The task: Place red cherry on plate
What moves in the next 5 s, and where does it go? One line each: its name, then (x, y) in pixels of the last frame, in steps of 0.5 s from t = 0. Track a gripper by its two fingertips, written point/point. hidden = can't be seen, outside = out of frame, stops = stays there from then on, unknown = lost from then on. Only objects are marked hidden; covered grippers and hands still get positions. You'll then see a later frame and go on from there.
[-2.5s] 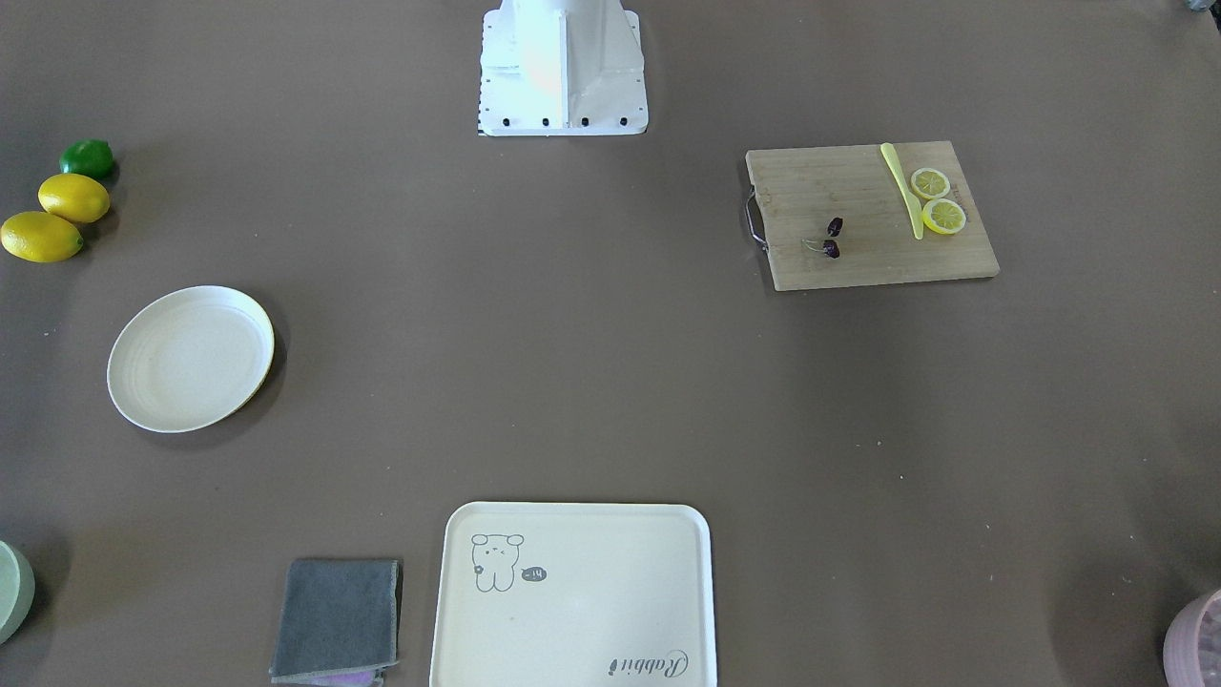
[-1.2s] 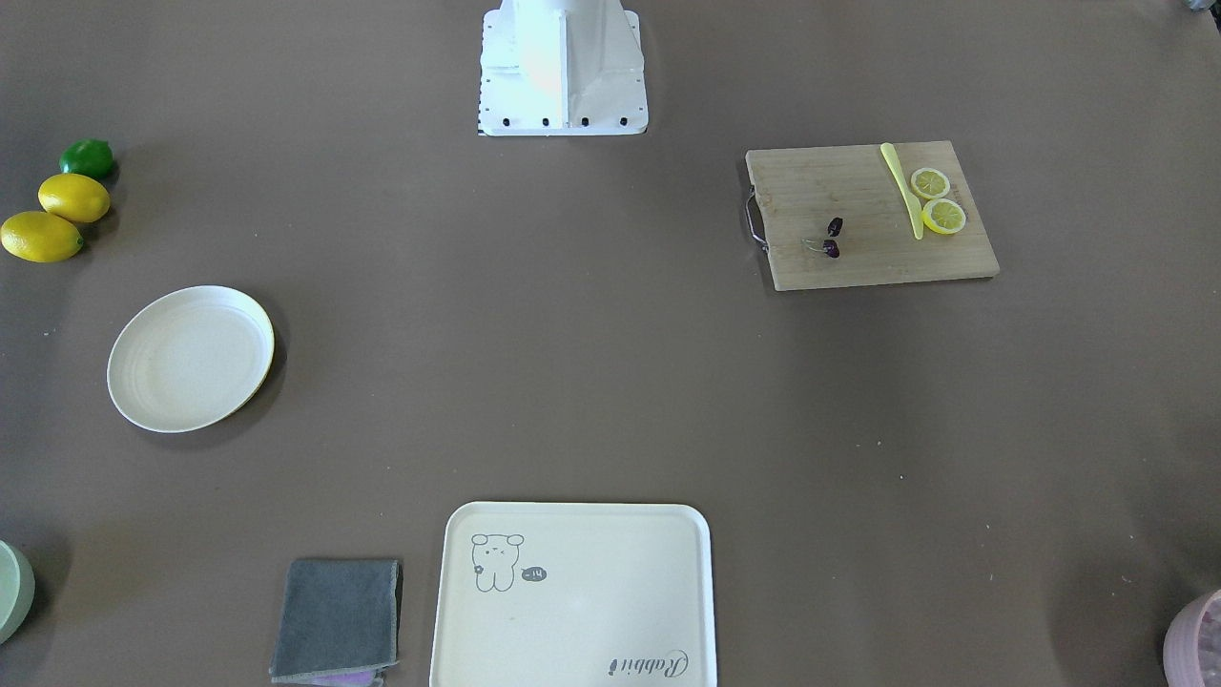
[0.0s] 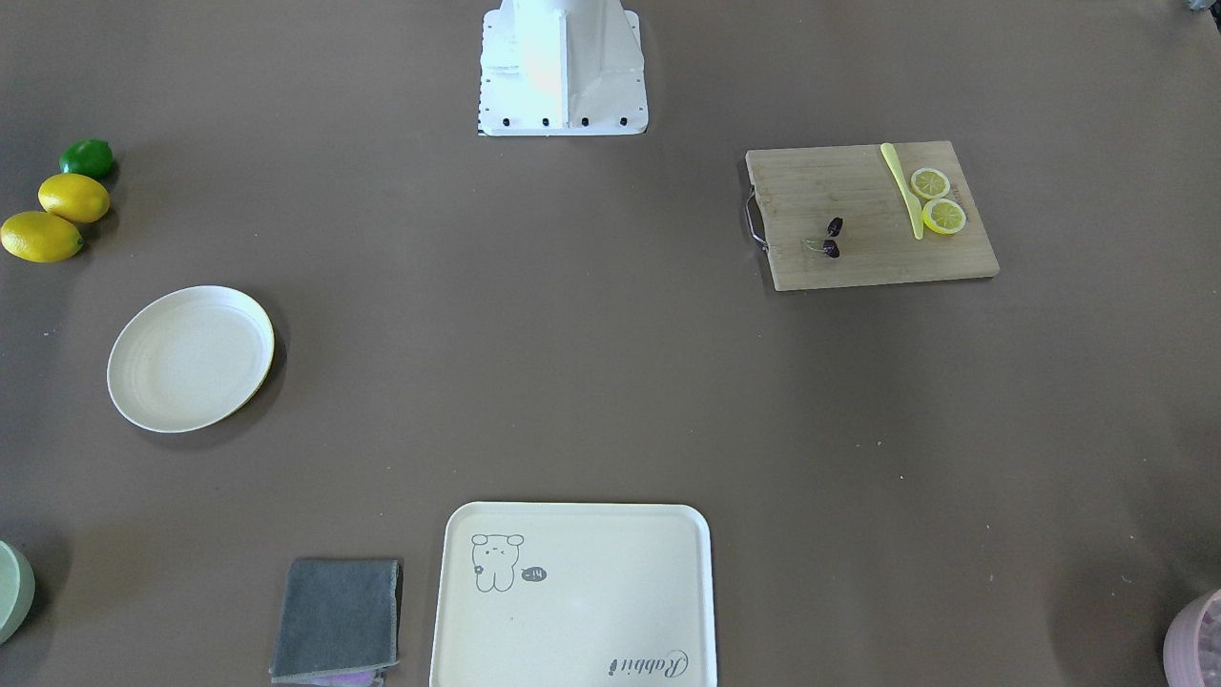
round cream plate: (191, 359) (191, 359) (191, 359) (191, 359) (191, 359) (191, 359) (191, 359) (207, 352) (242, 350) (317, 360) (392, 369)
robot's right gripper: outside outside outside outside (39, 361)/outside (139, 392)/(73, 409) (151, 363)/(98, 380) (146, 367)/(129, 373) (161, 368)/(157, 369) (210, 394)/(206, 395) (341, 381)/(337, 382)

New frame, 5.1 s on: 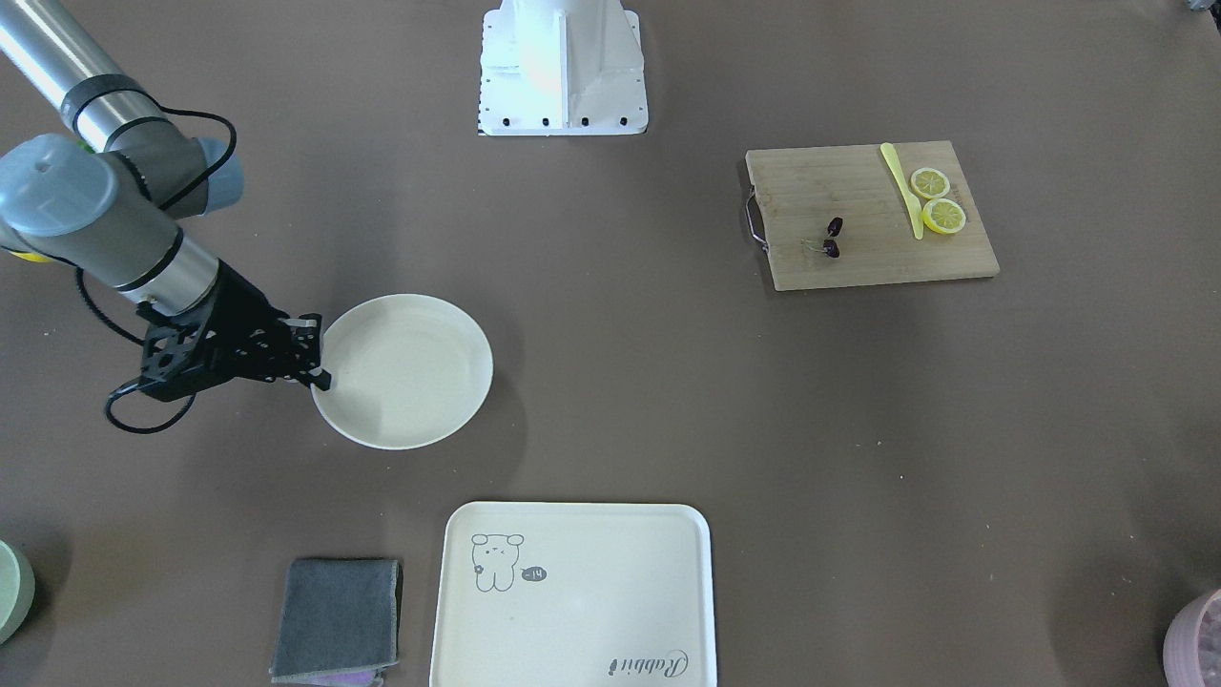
round cream plate: (403, 370) (480, 355) (557, 339) (591, 339) (586, 351) (582, 363) stops
robot's left gripper: outside outside outside outside (1138, 366)/(1094, 362) (992, 315)/(941, 311) (909, 243)/(842, 244) (869, 248)/(804, 246) (867, 261)/(808, 258) (864, 252)/(810, 249) (854, 249)/(809, 246)
robot's right gripper: (360, 372)/(357, 373) (485, 313)/(481, 314) (523, 320)/(519, 321) (519, 347)/(514, 348) (532, 349)/(486, 353) (506, 352)/(440, 358) (434, 359)/(364, 364) (408, 362)/(338, 365) (402, 366)/(331, 368) stops

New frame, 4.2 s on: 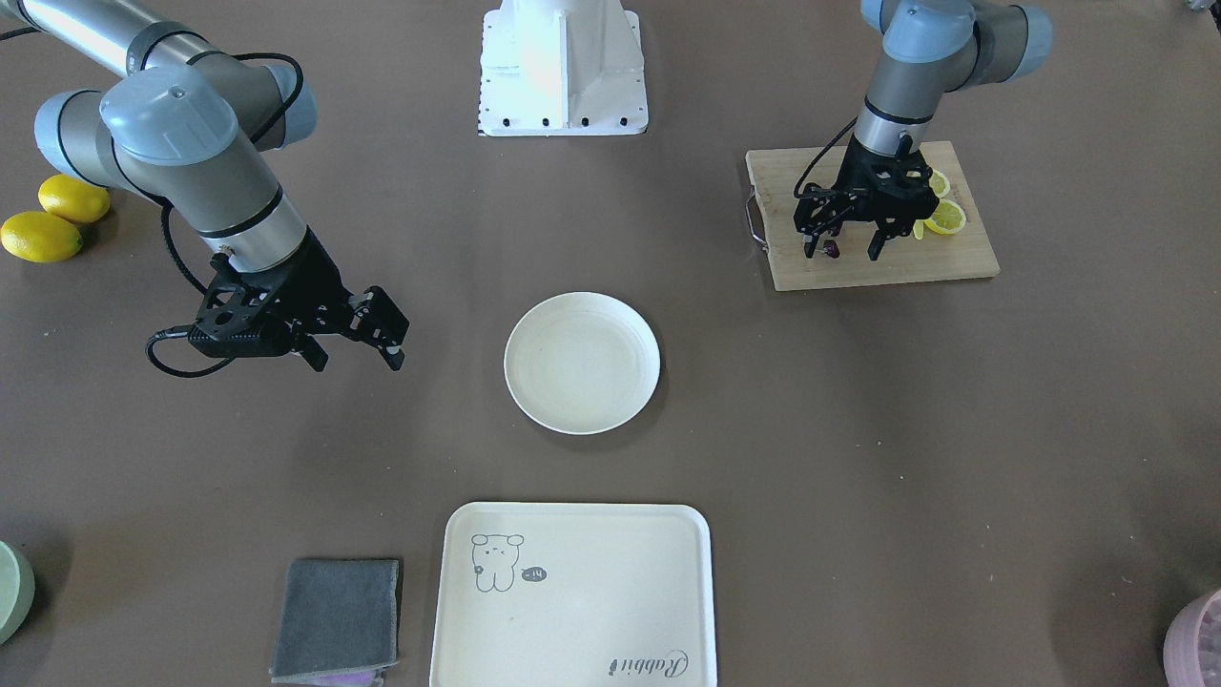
pair of dark red cherries: (830, 239) (830, 239) (830, 239) (809, 252) (770, 276) (731, 300) (667, 315) (596, 327) (588, 344) (588, 357) (588, 357)
robot's left gripper: (869, 255)/(810, 252) (859, 250)/(809, 247) (852, 251)/(812, 249) (836, 252)/(825, 251) (831, 257)/(824, 257) (750, 310)/(744, 310) (662, 332)/(656, 331) (598, 336)/(593, 336) (591, 351)/(577, 350) (626, 351)/(560, 351) (707, 385)/(636, 383)
robot's right gripper: (400, 368)/(330, 369) (398, 371)/(328, 372) (398, 371)/(327, 372) (399, 369)/(328, 370) (403, 362)/(332, 364) (405, 360)/(334, 362) (404, 360)/(334, 362) (402, 360)/(331, 362) (399, 353)/(329, 356) (397, 354)/(325, 357) (331, 371)/(254, 370)

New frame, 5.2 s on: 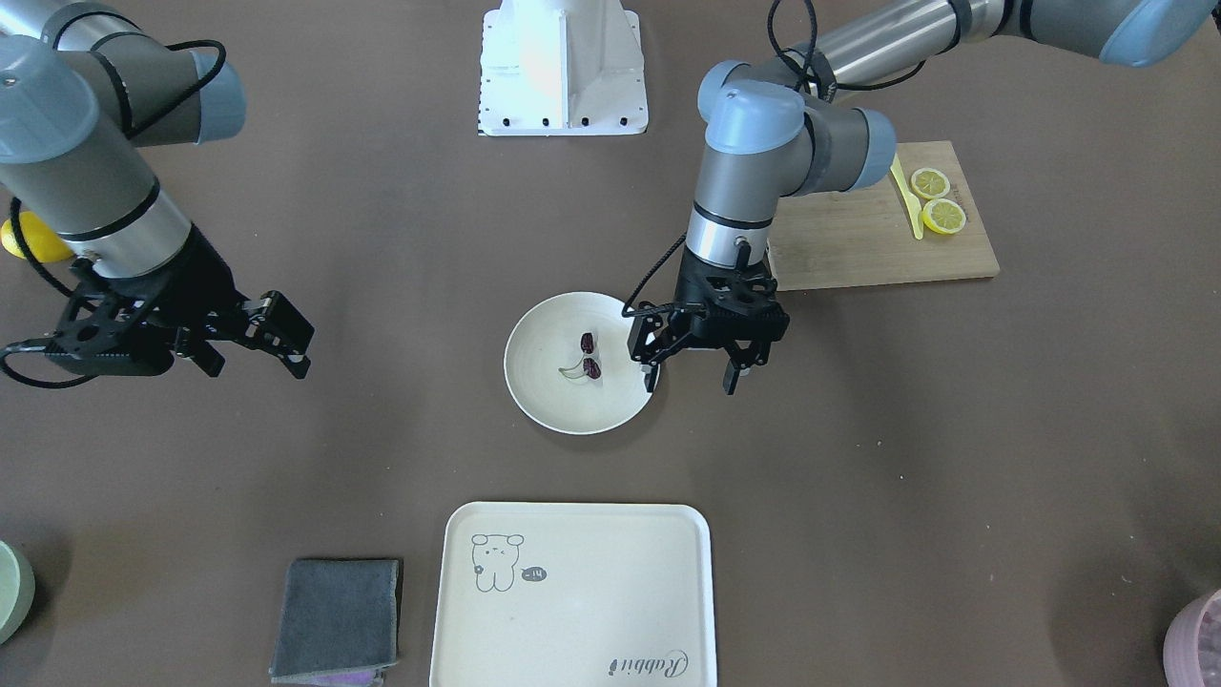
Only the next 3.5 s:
robot's left gripper: (758, 400)/(684, 397) (862, 431)/(785, 432) (987, 442)/(909, 442) outside/(1156, 372) outside outside outside outside
robot's right gripper: (274, 379)/(191, 380) (86, 388)/outside outside outside outside outside outside outside

